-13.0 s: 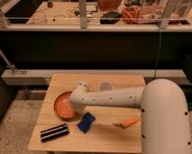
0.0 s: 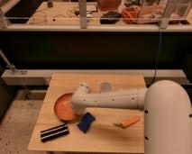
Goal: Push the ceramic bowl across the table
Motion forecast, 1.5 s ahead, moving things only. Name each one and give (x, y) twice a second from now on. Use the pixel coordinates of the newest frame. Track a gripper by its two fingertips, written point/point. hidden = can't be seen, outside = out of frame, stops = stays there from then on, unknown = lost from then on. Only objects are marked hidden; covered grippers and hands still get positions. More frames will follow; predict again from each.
robot's right gripper: (77, 114)/(72, 110) (77, 114)/(71, 110) (82, 117)/(67, 107) (82, 117)/(67, 106)

